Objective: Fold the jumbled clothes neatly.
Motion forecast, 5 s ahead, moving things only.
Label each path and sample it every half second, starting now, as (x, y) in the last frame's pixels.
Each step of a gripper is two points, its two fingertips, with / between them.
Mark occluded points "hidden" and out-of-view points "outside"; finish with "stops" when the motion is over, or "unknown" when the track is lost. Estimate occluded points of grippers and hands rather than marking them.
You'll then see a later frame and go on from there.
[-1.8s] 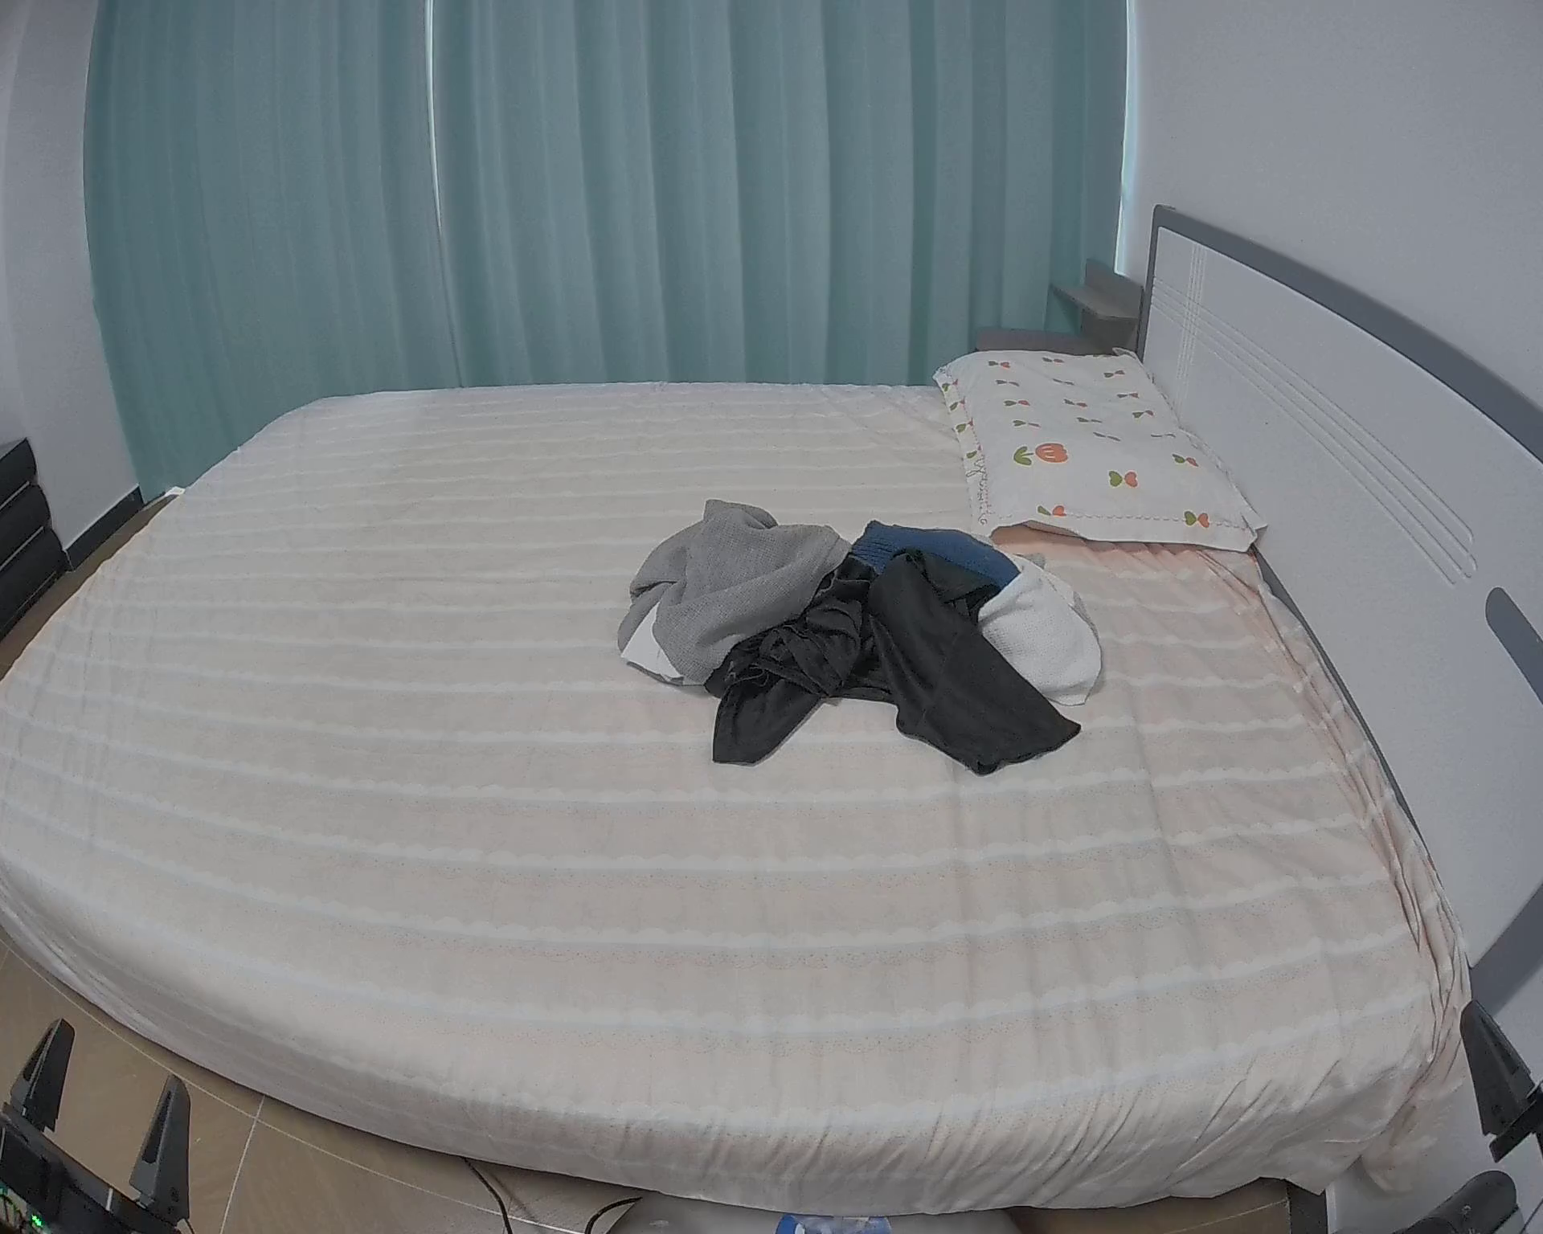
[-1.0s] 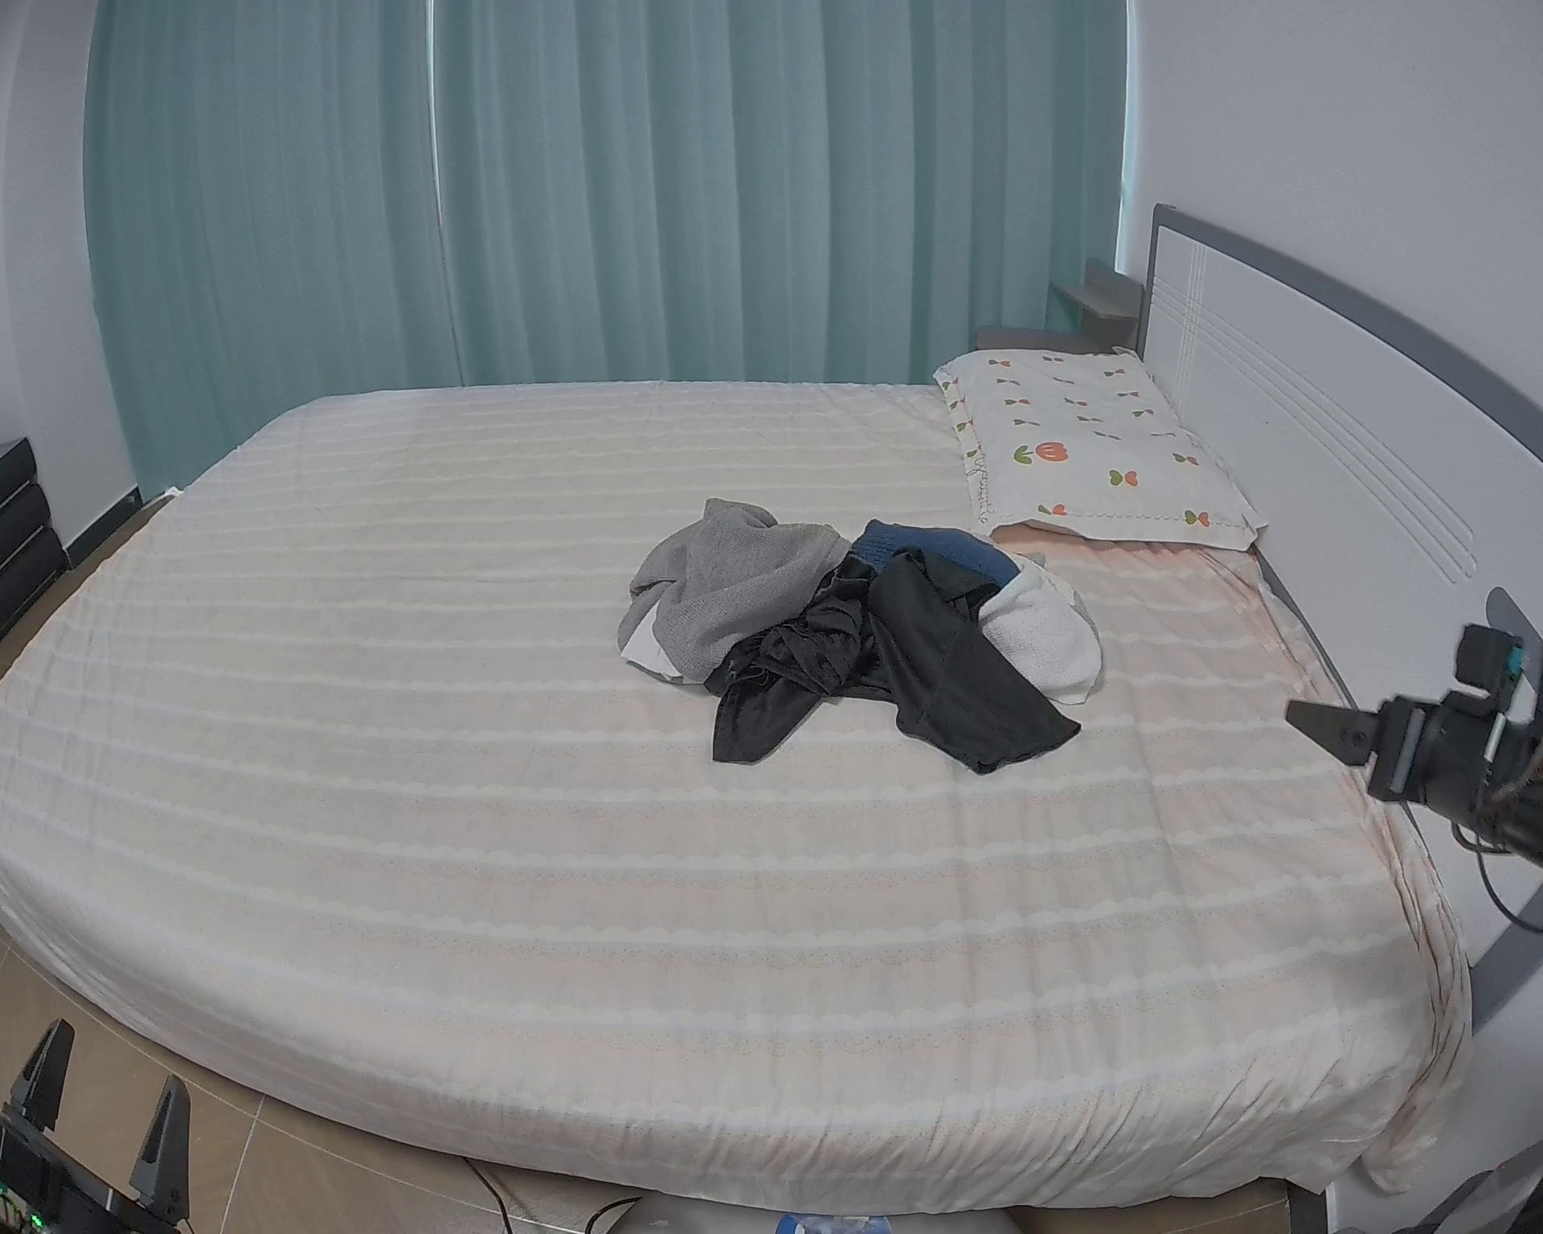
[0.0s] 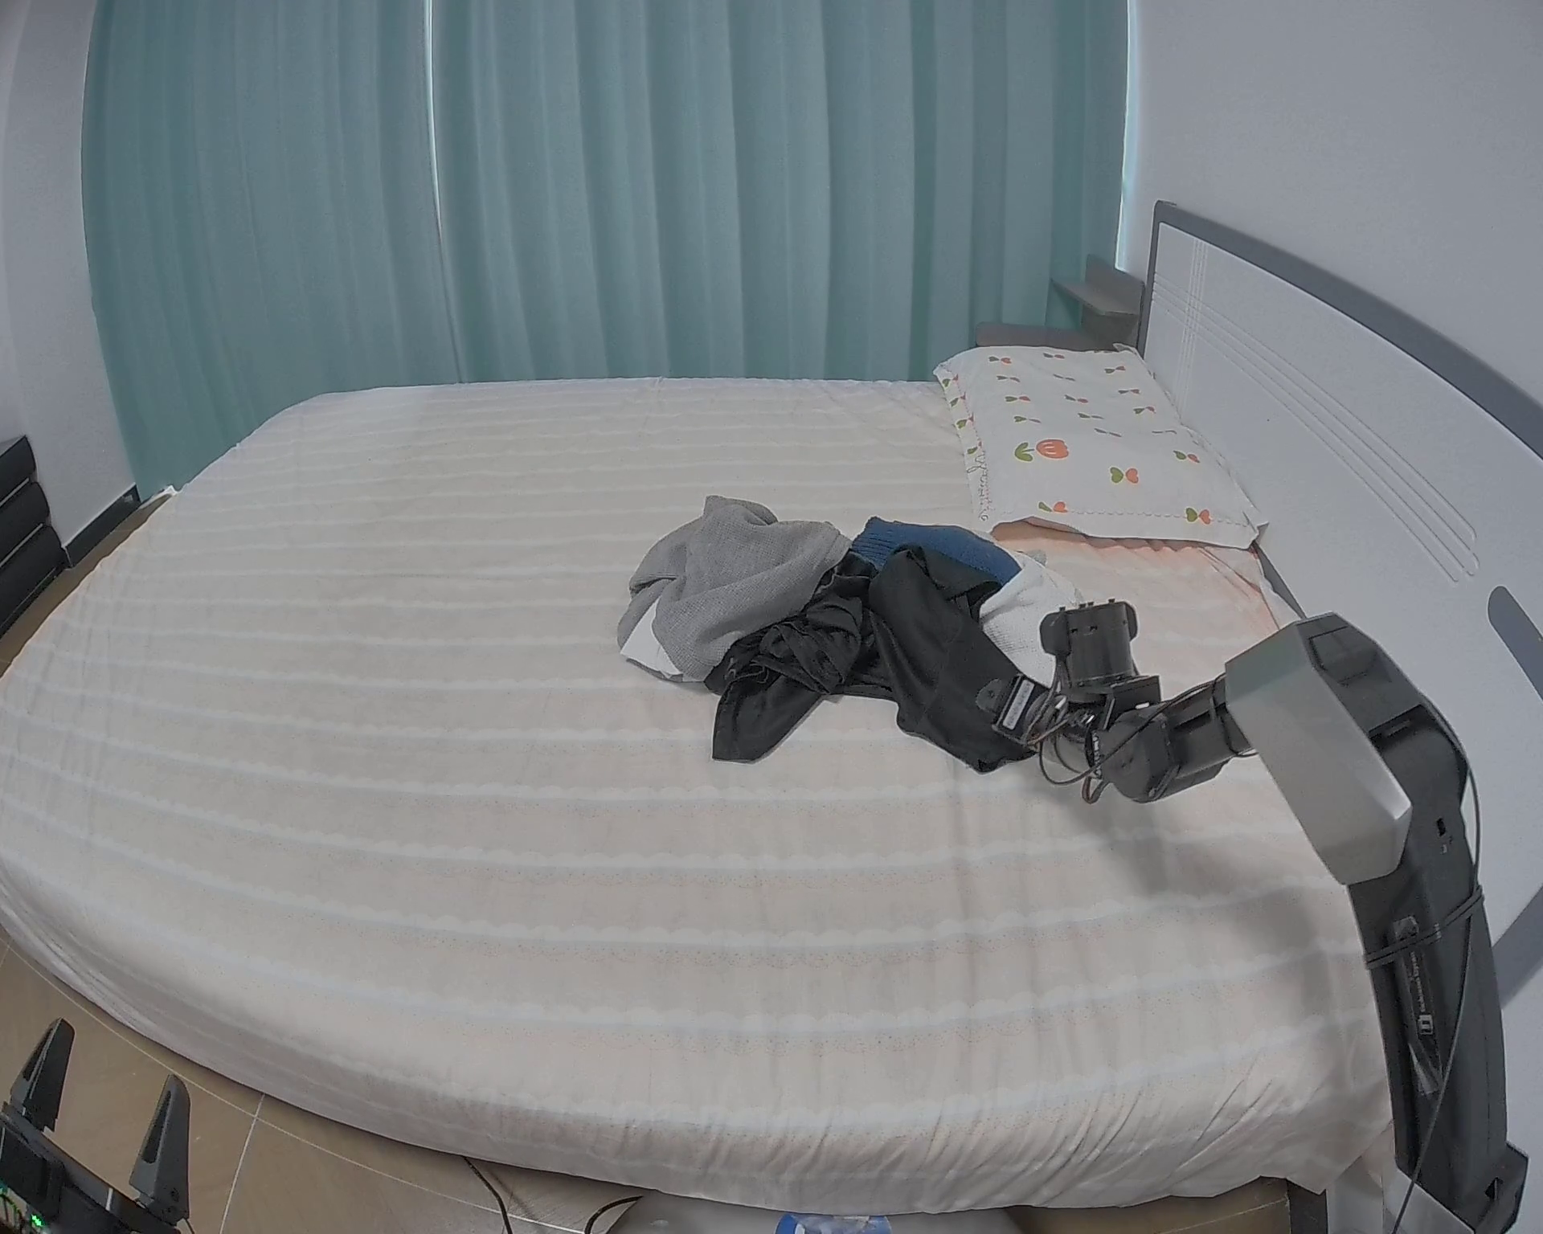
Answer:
black T-shirt: (919, 668) (919, 668) (919, 669) (924, 683) (954, 748) (984, 812) (1034, 836) (1013, 894) (1013, 829) (1008, 783) (984, 815)
robot's left gripper: (71, 1026)/(178, 1082) (71, 1026)/(178, 1082) (71, 1026)/(178, 1082) (71, 1026)/(178, 1082) (71, 1026)/(179, 1082) (74, 1025)/(186, 1088) (27, 969)/(119, 1026) (148, 859)/(251, 910) (444, 846)/(562, 864) (685, 840)/(813, 847) (723, 879)/(843, 890)
robot's right gripper: (989, 687)/(1070, 730) (968, 704)/(1045, 747) (997, 720)/(1013, 731) (1009, 744)/(1013, 747) (1044, 784)/(1049, 788) (1120, 748)/(1123, 753) (1142, 494)/(1143, 500) (1107, 537)/(1108, 544) (1074, 334)/(1075, 341) (1059, 298)/(1060, 306) (985, 348)/(986, 358)

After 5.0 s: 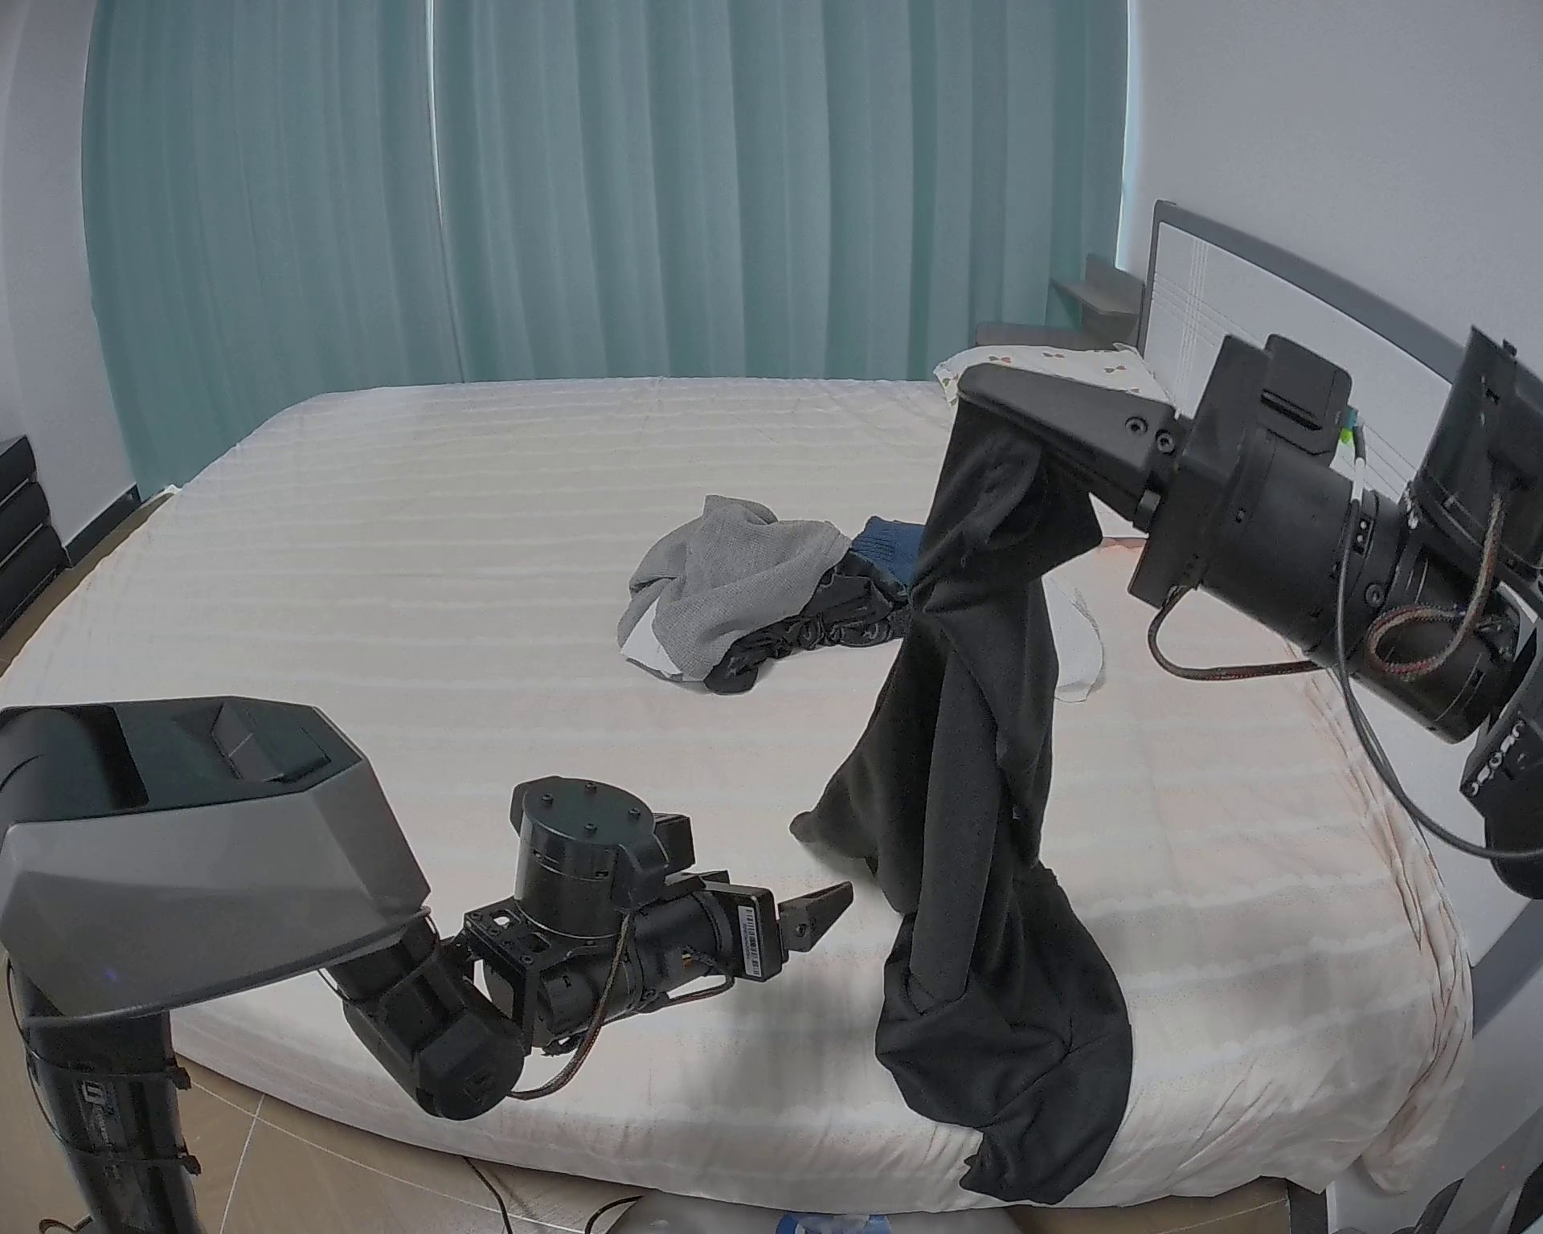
black T-shirt: (984, 815) (981, 820) (981, 820) (992, 797) (988, 767) (925, 710) (863, 653) (813, 639) (830, 775) (856, 832) (853, 829)
robot's left gripper: (723, 879)/(843, 890) (765, 826)/(882, 842) (778, 821)/(894, 830) (796, 847)/(907, 860) (830, 857)/(846, 857) (673, 643)/(680, 640) (518, 375)/(524, 370) (481, 421)/(488, 416) (536, 648)/(543, 643) (587, 752)/(593, 746) (564, 748)/(569, 742)
robot's right gripper: (985, 348)/(986, 358) (1019, 313)/(1019, 324) (999, 382)/(1000, 391) (1015, 330)/(1016, 339) (1085, 272)/(1084, 282) (1139, 324)/(1141, 331) (1219, 127)/(1221, 133) (1175, 305)/(1178, 310) (1121, 559)/(1123, 564) (1095, 655)/(1097, 660) (1088, 677)/(1090, 681)

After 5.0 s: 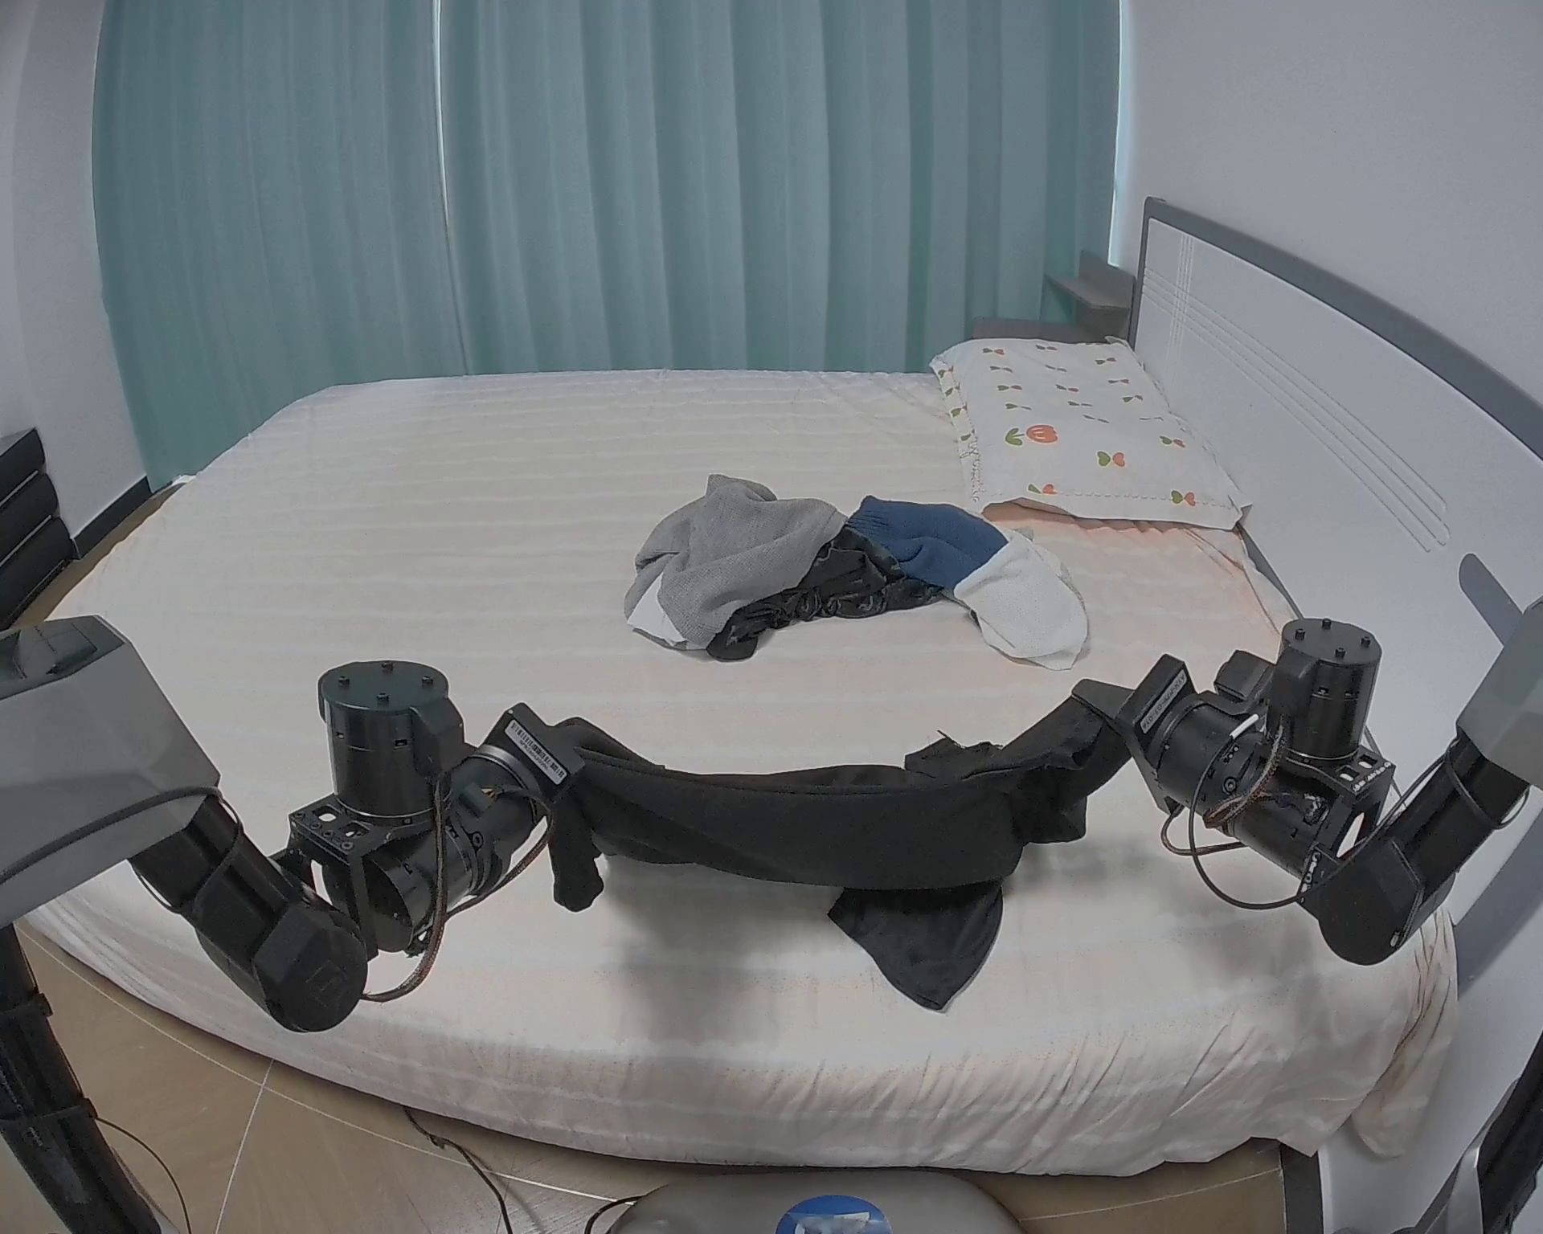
black T-shirt: (853, 829) (870, 798) (890, 786) (900, 791) (909, 796) (907, 793) (902, 802) (904, 766) (915, 661) (896, 609) (868, 642)
robot's left gripper: (564, 748)/(569, 742) (535, 733)/(540, 727) (523, 720)/(528, 714) (518, 722)/(523, 716) (517, 727)/(521, 720) (507, 716)/(512, 709) (510, 714)/(514, 708) (532, 711)/(537, 705) (491, 628)/(497, 620) (463, 435)/(469, 426) (531, 440)/(537, 433)
robot's right gripper: (1088, 677)/(1090, 681) (1100, 636)/(1102, 641) (1105, 616)/(1107, 622) (1099, 618)/(1101, 624) (1084, 623)/(1086, 629) (1084, 616)/(1086, 621) (1091, 629)/(1094, 633) (1146, 552)/(1148, 558) (1313, 333)/(1314, 341) (1353, 115)/(1356, 123) (1248, 204)/(1251, 210)

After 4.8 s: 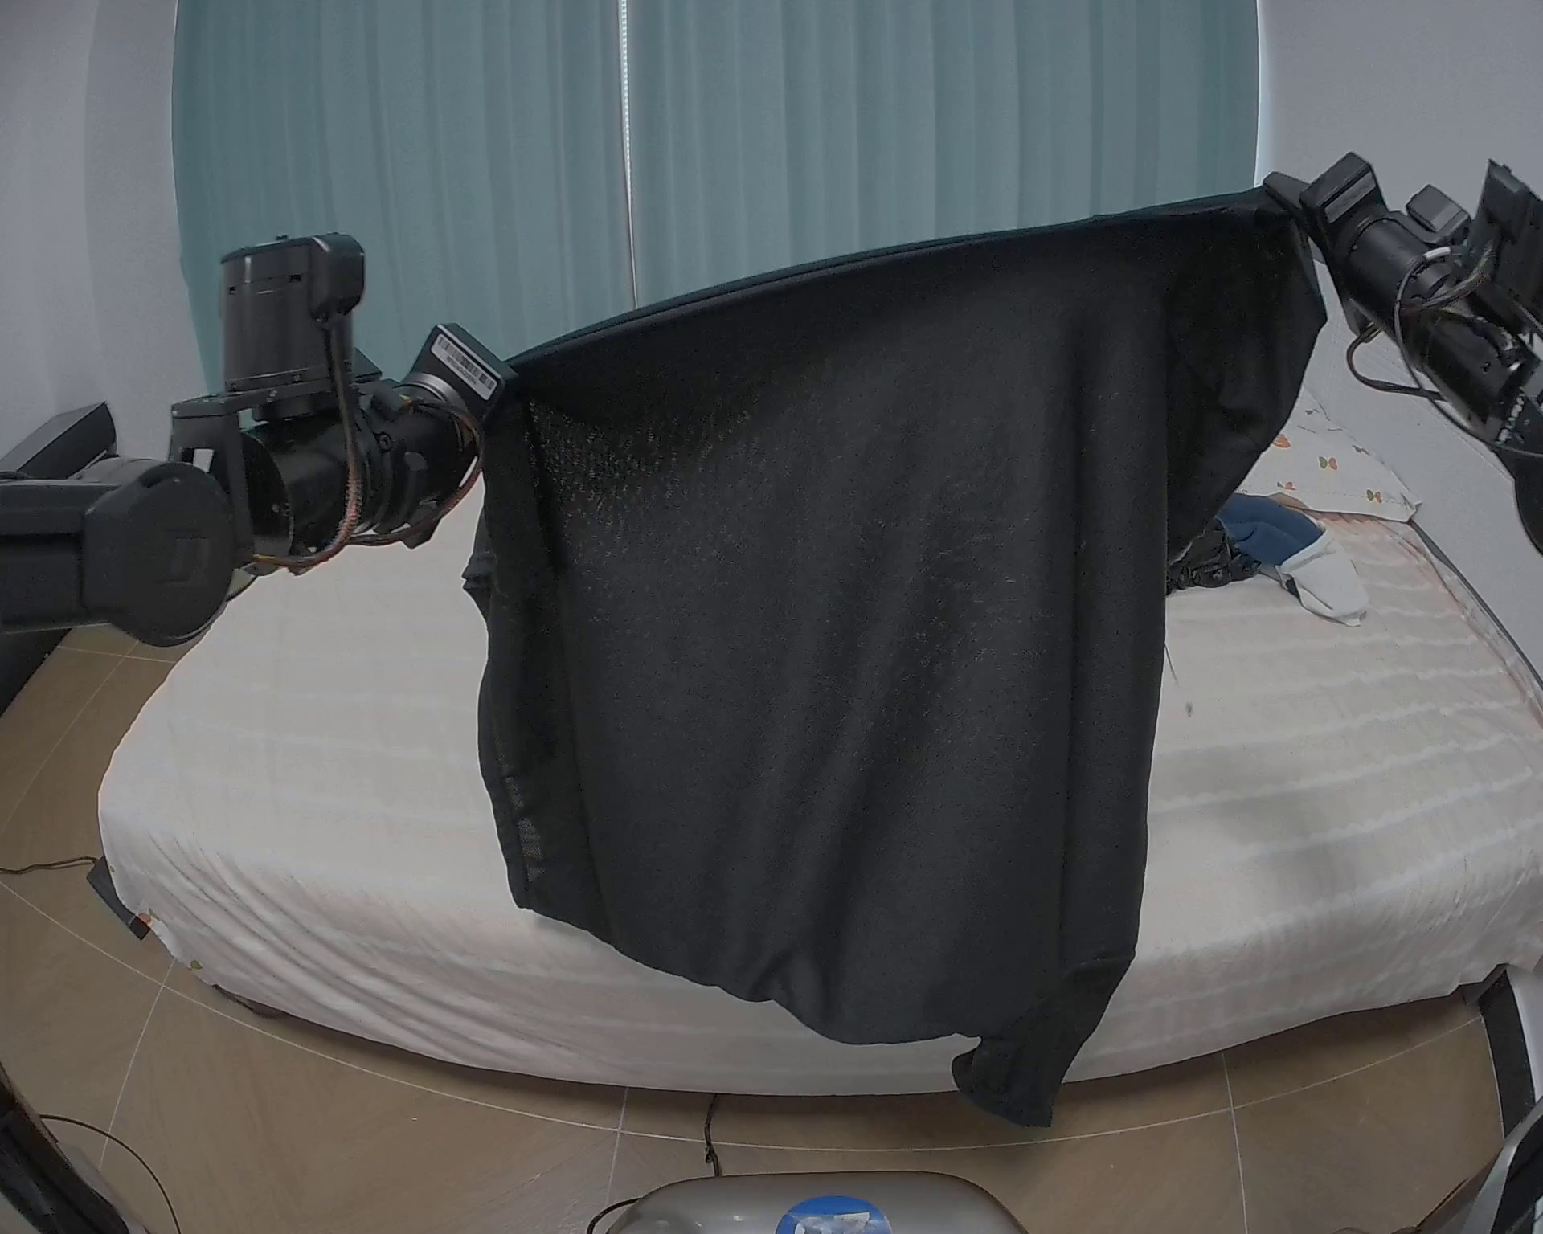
black T-shirt: (868, 615) (868, 684) (868, 754) (856, 819) (858, 868) (858, 868) (858, 868) (858, 868) (858, 868) (857, 873) (848, 889)
robot's left gripper: (502, 424)/(507, 415) (555, 468)/(560, 461) (599, 584)/(604, 578) (589, 684)/(638, 618) (559, 771)/(624, 698) (531, 819)/(598, 740) (494, 892)/(566, 822) (487, 932)/(564, 871) (533, 921)/(543, 915) (512, 963)/(517, 960) (436, 992)/(441, 989)
robot's right gripper: (1288, 177)/(1291, 184) (1196, 251)/(1200, 256) (1115, 399)/(1119, 403) (1041, 520)/(1097, 563) (1053, 628)/(1120, 674) (1089, 675)/(1152, 734) (1110, 776)/(1165, 842) (1107, 829)/(1162, 893) (1104, 833)/(1160, 894) (1104, 849)/(1163, 907) (1098, 860)/(1160, 917)

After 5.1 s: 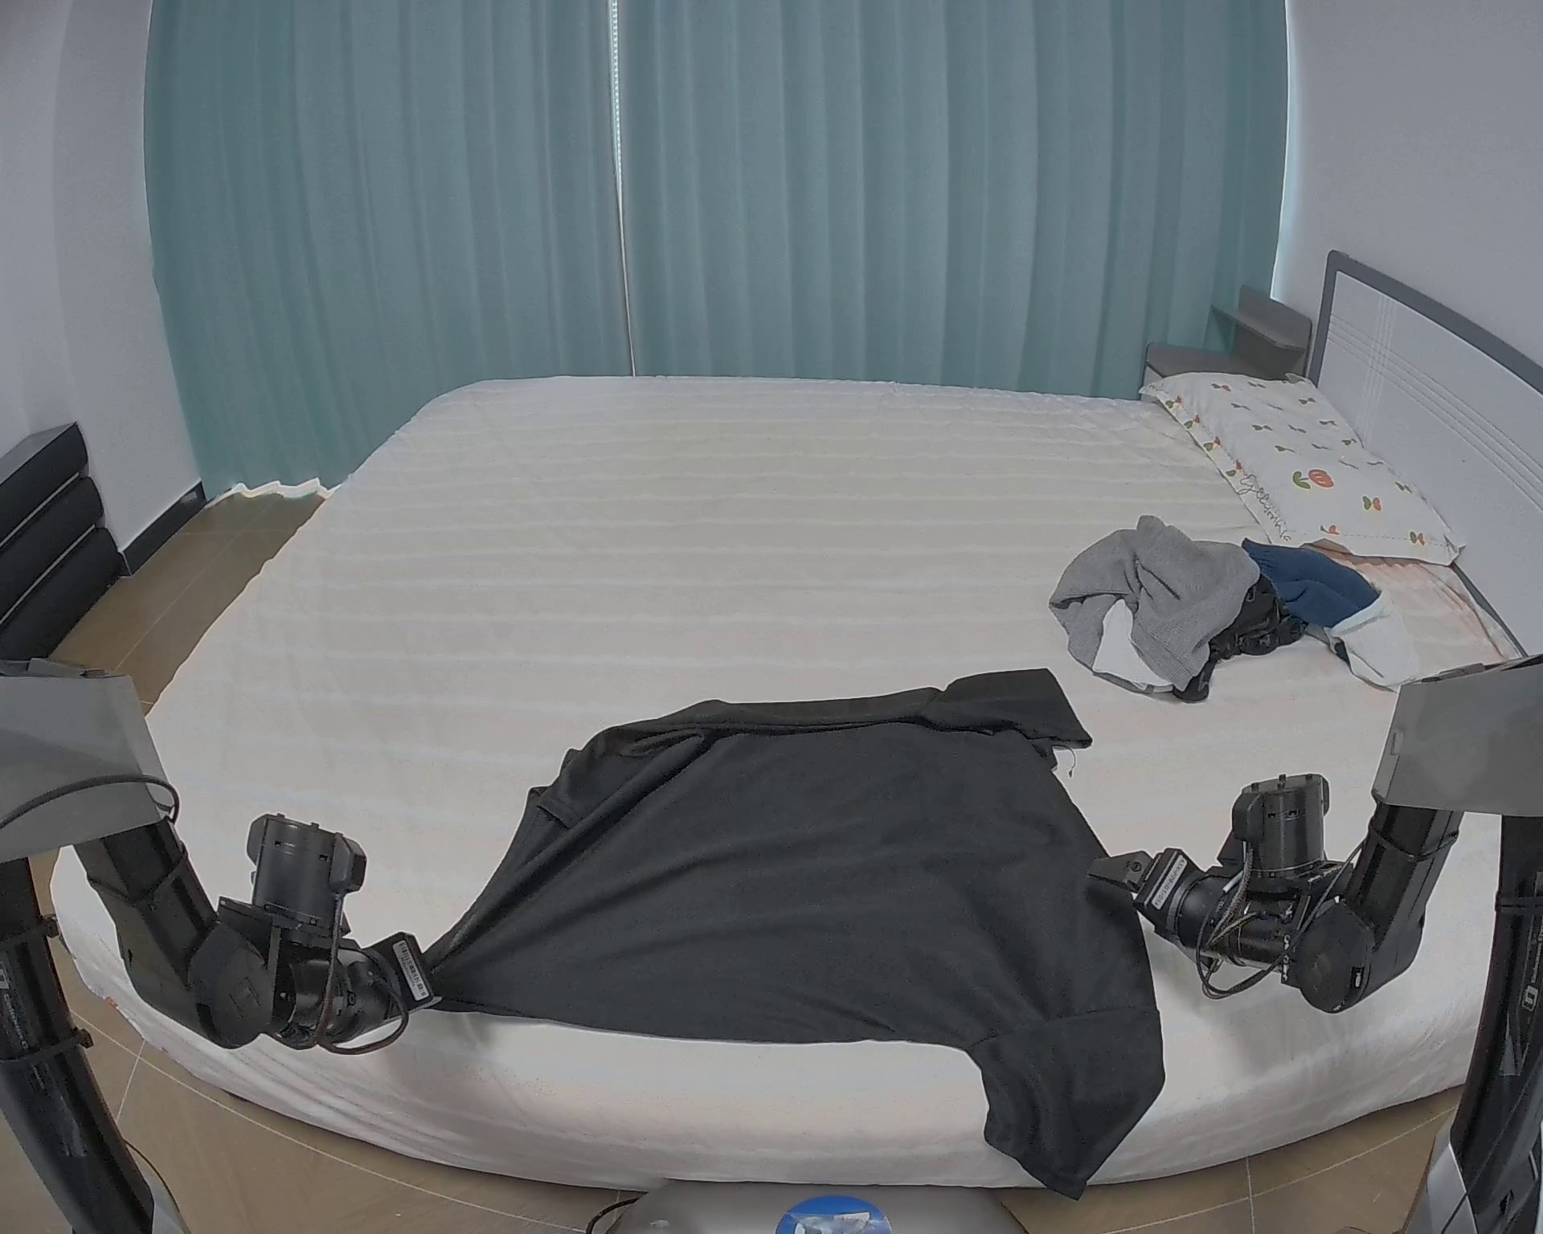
black T-shirt: (846, 892) (834, 894) (823, 890) (812, 884) (808, 882) (808, 882) (816, 891) (822, 907) (820, 917) stops
robot's left gripper: (416, 995)/(421, 993) (383, 1002)/(389, 999) (360, 985)/(365, 983) (353, 980)/(357, 978) (367, 991)/(372, 989) (378, 1000)/(383, 998) (379, 1010)/(384, 1008) (378, 1054)/(383, 1053) (348, 1061)/(430, 1043) (356, 1040)/(448, 1001) (361, 1033)/(438, 975)
robot's right gripper: (1099, 859)/(1160, 917) (1113, 886)/(1122, 895) (1092, 818)/(1095, 821) (1044, 792)/(1109, 845) (1074, 905)/(1143, 949) (1040, 983)/(1118, 1013) (1134, 1024)/(1139, 1025) (1194, 1057)/(1199, 1058) (1176, 1038)/(1213, 1045) (1148, 889)/(1206, 949) (1123, 838)/(1158, 922)

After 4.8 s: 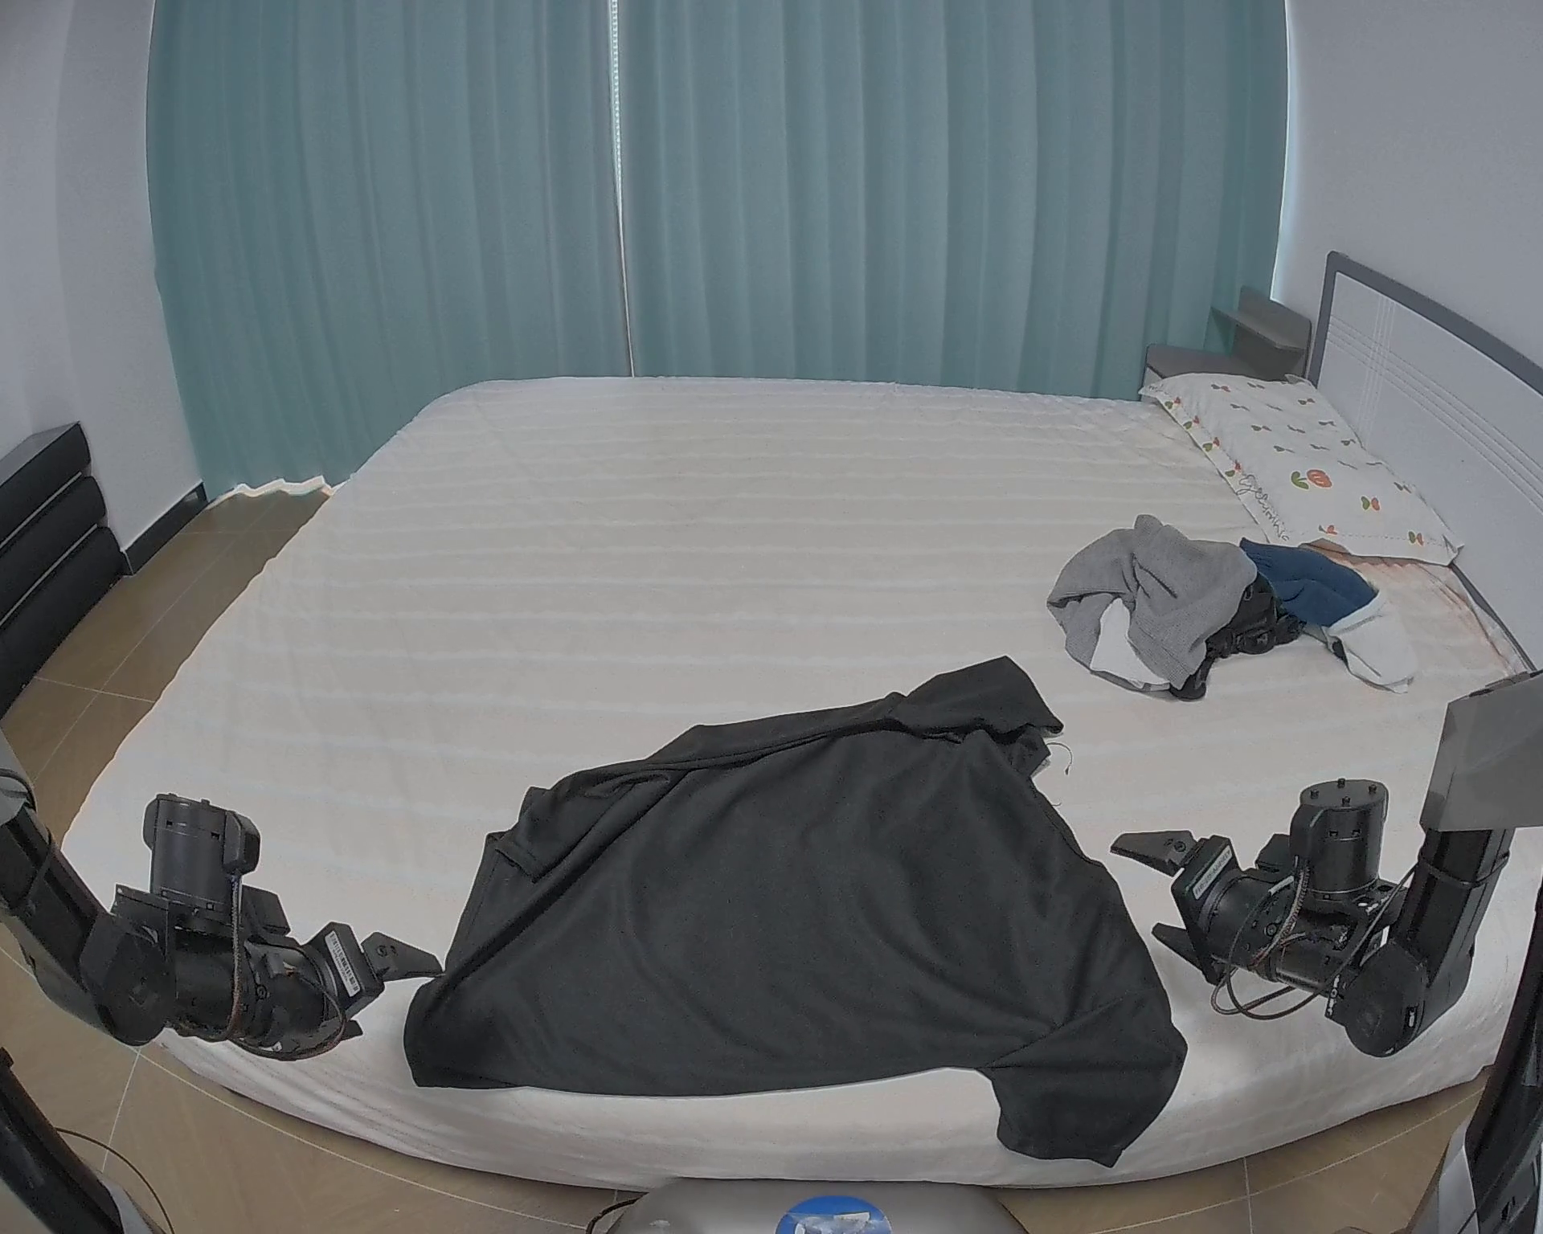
black T-shirt: (815, 916) (830, 941) (845, 966) (851, 976) (851, 976) (850, 975) (843, 970) (818, 955) stops
robot's left gripper: (360, 1029)/(438, 971) (364, 1032)/(438, 969) (375, 999)/(441, 921) (428, 940)/(497, 862) (498, 926)/(578, 859) (522, 913)/(584, 854) (515, 836)/(518, 832) (486, 714)/(489, 710) (483, 725)/(486, 721) (454, 759)/(491, 674) (425, 819)/(456, 722)
robot's right gripper: (1126, 834)/(1163, 917) (1122, 844)/(1157, 928) (1128, 832)/(1159, 917) (1117, 859)/(1149, 941) (1113, 874)/(1145, 956) (1112, 875)/(1145, 957) (1110, 877)/(1143, 959) (1110, 880)/(1143, 961) (1109, 881)/(1143, 962) (1121, 835)/(1153, 918) (1074, 740)/(1124, 815)

